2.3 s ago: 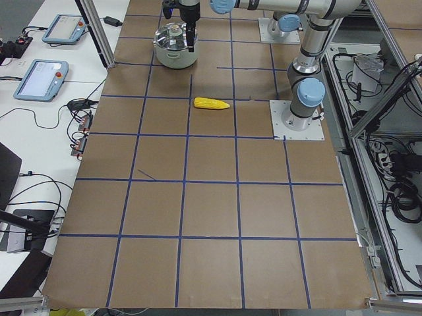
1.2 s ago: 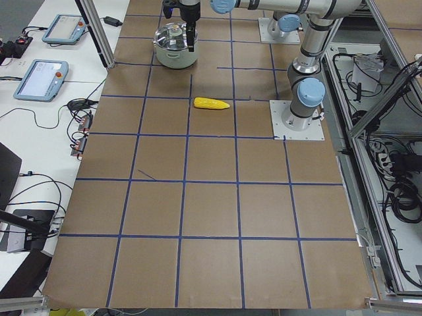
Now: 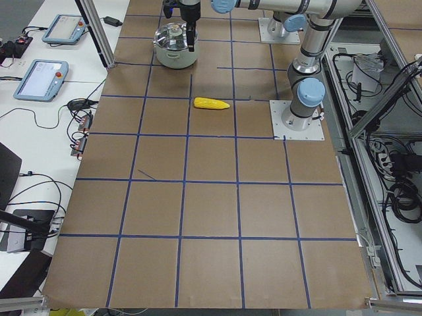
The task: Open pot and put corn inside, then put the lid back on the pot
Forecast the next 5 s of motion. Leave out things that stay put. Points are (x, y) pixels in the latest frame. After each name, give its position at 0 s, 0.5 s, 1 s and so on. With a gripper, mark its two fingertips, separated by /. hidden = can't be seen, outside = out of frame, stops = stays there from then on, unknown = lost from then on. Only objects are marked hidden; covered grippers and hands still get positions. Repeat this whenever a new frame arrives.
glass pot lid: (175, 36) (175, 36) (175, 36) (175, 36) (175, 36) (175, 36) (175, 36) (174, 36) (173, 30) (170, 18) (167, 6)
robot's left gripper: (192, 52)/(193, 39) (192, 52)/(193, 39) (192, 52)/(193, 39) (192, 52)/(193, 39) (192, 52)/(193, 39) (192, 52)/(193, 39) (192, 52)/(193, 39) (191, 52)/(193, 39) (191, 52)/(193, 39) (192, 57)/(193, 44) (192, 84)/(194, 71)
robot's right gripper: (190, 13)/(190, 5) (179, 26)/(179, 18) (171, 30)/(171, 22) (175, 36)/(174, 27) (178, 37)/(177, 28) (179, 37)/(178, 29) (180, 37)/(179, 30) (180, 36)/(179, 31) (179, 35)/(178, 29) (174, 22)/(173, 17) (169, 5)/outside

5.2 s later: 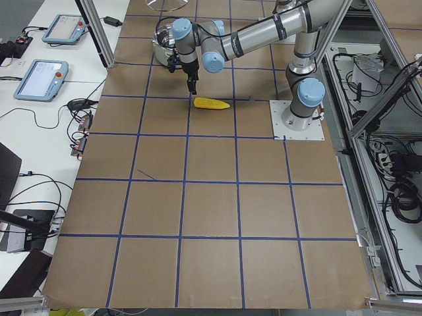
yellow corn cob: (211, 103) (211, 103) (211, 102) (206, 93) (195, 68) (183, 45) (176, 39) (172, 36) (174, 44) (175, 49) (175, 49)
robot's left gripper: (195, 94)/(197, 81) (205, 108)/(206, 95) (205, 112)/(206, 101) (204, 103)/(204, 99) (191, 77)/(191, 74) (177, 55)/(177, 52) (170, 40)/(170, 38) (167, 46)/(168, 41) (165, 48)/(166, 37) (164, 41)/(165, 30) (166, 50)/(169, 39)

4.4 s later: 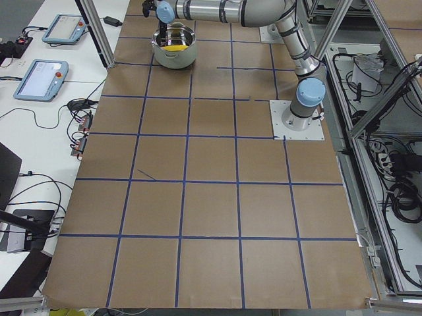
glass pot lid: hidden hidden (166, 15) (167, 22) (169, 28) (170, 31) (172, 33) stops
robot's left gripper: (164, 43)/(165, 32) (163, 47)/(165, 35) (186, 56)/(189, 43) (194, 57)/(196, 44) stops
robot's right gripper: outside outside (170, 11)/(171, 6) (172, 23)/(172, 18) (173, 27)/(173, 22) (175, 31)/(175, 25) (177, 33)/(176, 28) (177, 34)/(176, 28) (175, 35)/(175, 29) (175, 35)/(175, 28) (174, 33)/(174, 23)

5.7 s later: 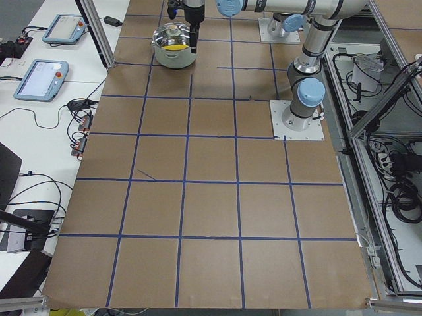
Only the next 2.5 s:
robot's right gripper: (172, 7)/outside outside outside outside stops

